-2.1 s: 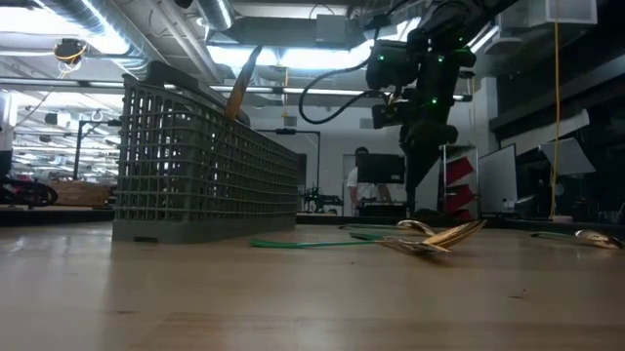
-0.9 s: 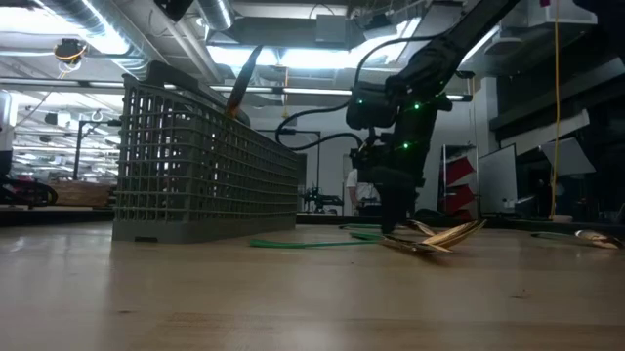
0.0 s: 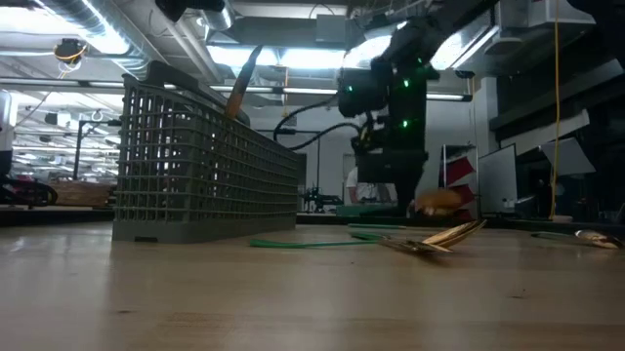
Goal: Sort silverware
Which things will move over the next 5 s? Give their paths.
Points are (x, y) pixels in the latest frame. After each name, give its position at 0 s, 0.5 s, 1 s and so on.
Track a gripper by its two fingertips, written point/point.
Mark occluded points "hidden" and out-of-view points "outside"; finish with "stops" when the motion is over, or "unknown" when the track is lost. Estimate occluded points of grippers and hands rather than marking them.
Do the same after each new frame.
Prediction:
gold spoon with green handle: (400, 206) (370, 157) (340, 108) (326, 104) (321, 102) (315, 87) (314, 69) (301, 58) (262, 106) (231, 159) (231, 159)
robot's left gripper: (222, 6)/outside (222, 27)/(221, 21) (224, 38)/(226, 34) (264, 66)/(268, 66) (267, 89)/(271, 91) (271, 96)/(274, 98) (271, 98)/(275, 100) (272, 98)/(275, 100) (272, 101)/(275, 102) (271, 82)/(274, 83) (253, 26)/(254, 21)
robot's right gripper: (403, 198)/(403, 198) (381, 127)/(381, 127) (348, 104)/(348, 104) (333, 102)/(333, 102) (331, 101)/(331, 101) (319, 88)/(319, 88) (301, 53)/(301, 53) (302, 48)/(302, 48) (290, 2)/(290, 2) (314, 20)/(314, 20) (371, 32)/(371, 33)

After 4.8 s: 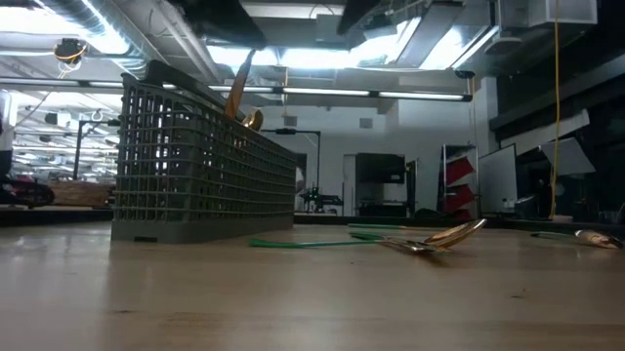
gold spoon with green handle: (231, 159) (231, 159) (231, 159) (231, 159) (231, 159) (231, 159) (231, 159) (231, 159) (231, 159) (231, 159) (220, 147)
robot's left gripper: (263, 43)/(265, 41) (234, 22)/(233, 15) (226, 25)/(225, 16) (262, 39)/(266, 34) (274, 80)/(279, 76) (269, 91)/(269, 89) (284, 64)/(283, 60) (267, 111)/(263, 107) (260, 115)/(254, 110) (253, 127)/(252, 126) (245, 99)/(245, 98)
robot's right gripper: (344, 25)/(344, 25) (380, 53)/(380, 53) (375, 125)/(375, 126) (373, 146)/(373, 146) (378, 148)/(378, 148) stops

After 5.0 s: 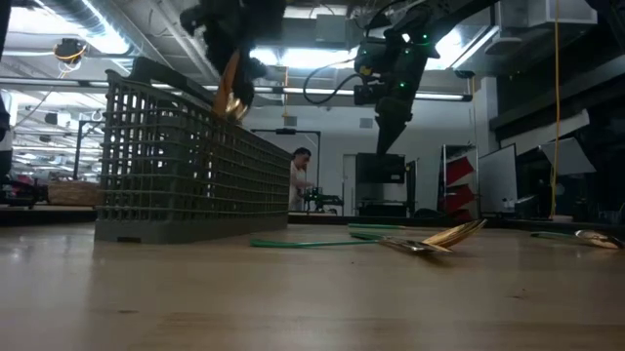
gold spoon with green handle: (220, 147) (256, 94) (249, 111) (246, 146) (257, 161) (261, 167) stops
gray cutlery basket: (192, 160) (203, 159) stops
robot's left gripper: (245, 99)/(245, 98) (272, 36)/(272, 36) (268, 61)/(267, 61) (268, 91)/(268, 91) (253, 72)/(253, 72) (231, 40)/(231, 40) (228, 79)/(227, 79) (232, 81)/(232, 81) (232, 81)/(232, 81) (232, 81)/(232, 81) (230, 72)/(230, 72)
robot's right gripper: (379, 148)/(379, 148) (392, 152)/(392, 152) (394, 152)/(394, 152) (394, 152)/(394, 152) (385, 162)/(385, 162) (395, 192)/(396, 192) (404, 209)/(403, 208) (409, 217)/(408, 215) (408, 222)/(408, 221) (406, 221)/(406, 221) (398, 225)/(398, 225)

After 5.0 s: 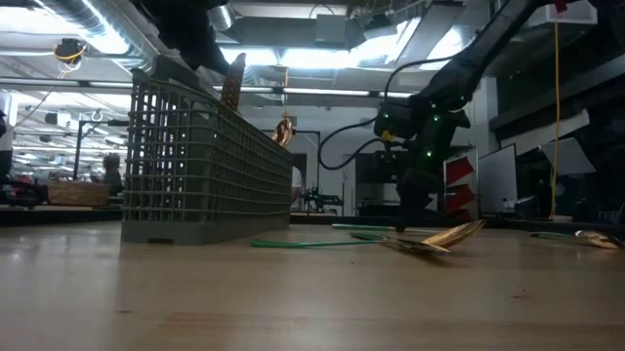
gold knife with green handle: (391, 228) (384, 230) (383, 230) (386, 232) (389, 234) (387, 234) (383, 233) (379, 233) (382, 224) (388, 210) (396, 222)
robot's left gripper: (230, 72)/(230, 72) (223, 58)/(223, 58) stops
robot's right gripper: (398, 225)/(398, 225) (400, 231)/(399, 231) (390, 216)/(389, 214) (390, 212)/(390, 212) (378, 214)/(380, 215) (372, 219)/(376, 219) (376, 231)/(379, 230) (380, 233)/(382, 232) (384, 221)/(385, 221) (390, 198)/(390, 198) (389, 176)/(390, 177)

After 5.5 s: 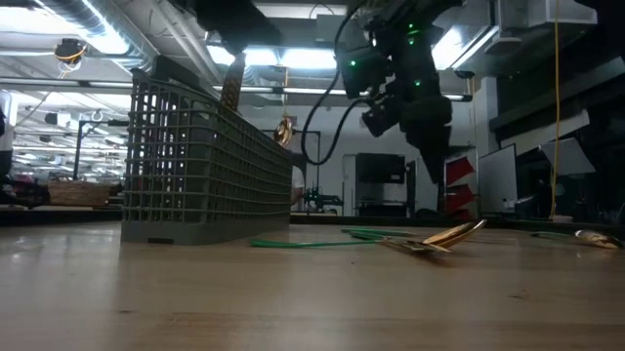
gold knife with green handle: (404, 234) (404, 234) (404, 234) (404, 234) (404, 234) (405, 234) (406, 235) (407, 236) (412, 224) (422, 215) (408, 186)
robot's left gripper: (281, 40)/(281, 39) (287, 52)/(287, 51) (274, 69)/(274, 69) (268, 75)/(268, 75) stops
robot's right gripper: (439, 172)/(438, 172) (416, 178)/(416, 178) (405, 195)/(405, 195) (407, 210)/(409, 209) (408, 223)/(410, 222) (405, 230)/(408, 229) (410, 236)/(410, 236) (411, 238)/(412, 237) (407, 215)/(408, 215) (424, 213)/(424, 213) (409, 173)/(410, 175)

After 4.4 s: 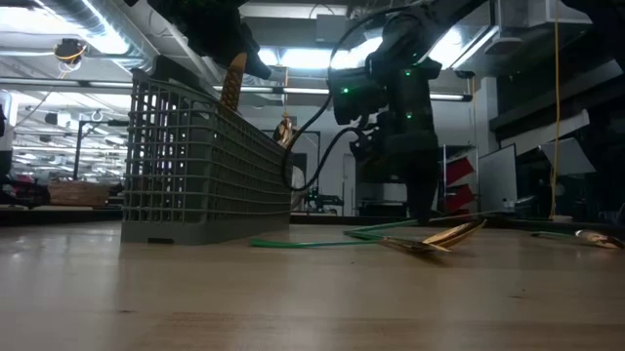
gold knife with green handle: (427, 220) (405, 194) (417, 151) (411, 112) (402, 95) (393, 77) (391, 73) (390, 73) (390, 73) (385, 66) (382, 61)
knife with gold blade: (223, 136) (223, 136) (223, 136) (223, 135) (225, 135) (227, 135) (228, 134) (229, 133) (218, 133) (210, 134) (207, 134)
robot's left gripper: (267, 75)/(267, 75) (267, 75)/(267, 75) (274, 67)/(274, 67) (292, 45)/(291, 45) (314, 13)/(309, 10) (344, 52)/(339, 59) (352, 55)/(350, 65) (351, 47)/(348, 58) (339, 36)/(338, 49) (335, 19)/(334, 30) (334, 20)/(332, 32)
robot's right gripper: (422, 213)/(423, 213) (408, 183)/(409, 183) (417, 141)/(417, 143) (401, 99)/(401, 103) (385, 72)/(385, 77) (380, 61)/(380, 67) (379, 61)/(379, 67) (379, 61)/(379, 67) (379, 62)/(380, 67) (378, 57)/(378, 63) (366, 44)/(367, 51)

